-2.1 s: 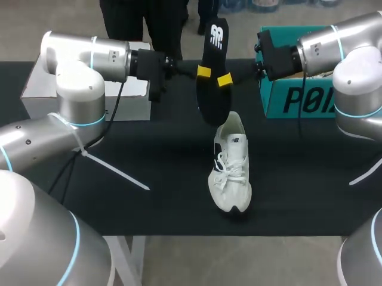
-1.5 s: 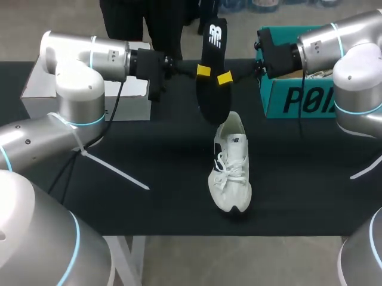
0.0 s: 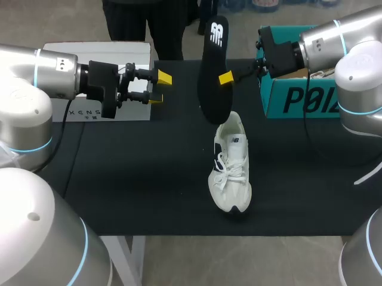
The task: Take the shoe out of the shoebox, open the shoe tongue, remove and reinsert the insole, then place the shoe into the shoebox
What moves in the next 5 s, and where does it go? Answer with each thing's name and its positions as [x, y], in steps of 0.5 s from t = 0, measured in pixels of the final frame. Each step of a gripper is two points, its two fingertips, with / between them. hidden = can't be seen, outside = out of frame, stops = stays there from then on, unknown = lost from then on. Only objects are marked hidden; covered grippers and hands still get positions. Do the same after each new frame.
robot's left gripper: [170, 81]/[162, 97] [171, 81]/[163, 97] [170, 82]/[162, 98] [170, 82]/[162, 98] [139, 90]/[129, 110] [118, 79]/[106, 105] [150, 66]/[132, 92] [152, 64]/[133, 91] [174, 67]/[151, 91] [160, 79]/[141, 100] [152, 90]/[136, 113]

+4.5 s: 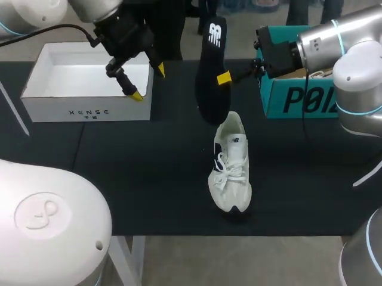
black insole: [213, 73] [213, 73] [213, 73] [214, 75] [221, 83] [228, 92] [232, 101] [230, 114] [231, 119] [233, 125] [233, 129]
robot's left gripper: [160, 79]/[141, 100] [152, 90]/[136, 113] [151, 87]/[136, 110] stops
robot's right gripper: [218, 81]/[218, 81] [218, 81]/[218, 81] [218, 81]/[218, 81] [219, 81]/[219, 81] [235, 80]/[236, 80] [239, 93]/[239, 93] [236, 108]/[237, 108] [234, 121]/[235, 121] [237, 134]/[237, 134] [230, 128]/[234, 127] [234, 118]/[236, 118]

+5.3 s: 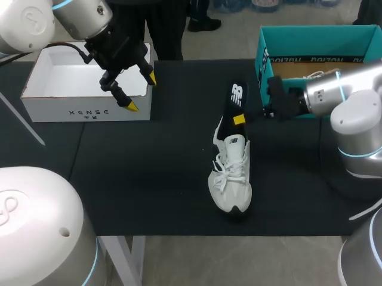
black insole: [233, 130] [232, 144] [231, 145] [231, 147] [231, 153] [231, 162] [231, 162] [231, 164] stops
robot's right gripper: [235, 121]/[235, 121] [233, 134]/[234, 134] [231, 134]/[234, 134] [234, 124]/[237, 123] [234, 130]/[235, 130] [233, 143]/[233, 143] [231, 131]/[235, 131] [233, 129]/[234, 129] [232, 141]/[232, 141] [230, 142]/[232, 142] [226, 127]/[237, 125]

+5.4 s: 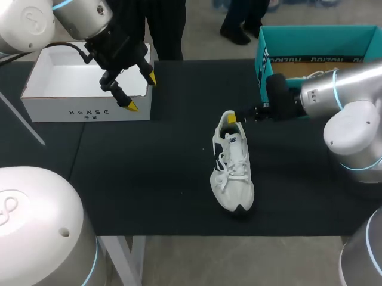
robot's right gripper: [229, 120]/[244, 119] [220, 116]/[243, 115] [217, 115]/[242, 114] [223, 129]/[229, 128] [228, 130]/[229, 130] [229, 131]/[229, 131] [227, 145]/[227, 145] [228, 136]/[228, 136] [231, 139]/[231, 139] [229, 139]/[229, 139] [234, 142]/[234, 142]

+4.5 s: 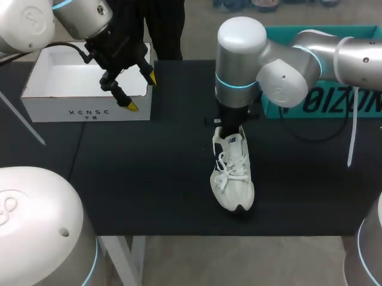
robot's right gripper: [229, 139]/[229, 139] [234, 142]/[234, 142] [222, 142]/[242, 141] [217, 127]/[246, 125] [226, 138]/[244, 135] [235, 148]/[235, 148] [232, 144]/[232, 144] [231, 134]/[236, 132] [220, 139]/[243, 126] [230, 138]/[247, 118] [243, 143]/[245, 119]

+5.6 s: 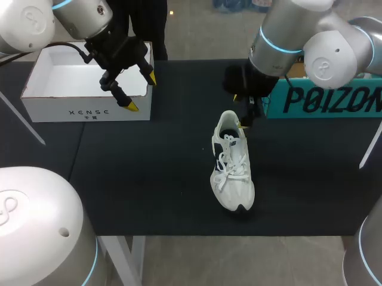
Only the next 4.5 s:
black insole: [233, 167] [233, 167] [233, 167] [234, 166] [235, 164] [239, 158] [250, 134] [262, 110] [266, 96] [275, 69]
white sneaker: [232, 164] [232, 164] [232, 164] [233, 162] [234, 161] [237, 155] [249, 130] [261, 106] [266, 92] [275, 64]
robot's right gripper: [241, 128]/[238, 103] [231, 120]/[228, 98] [230, 122]/[227, 101] [229, 121]/[228, 106] [231, 117]/[231, 116] [228, 111]/[228, 109] [243, 71]/[243, 69] [266, 48]/[266, 46] [267, 44]/[267, 42] [299, 21]/[301, 19]

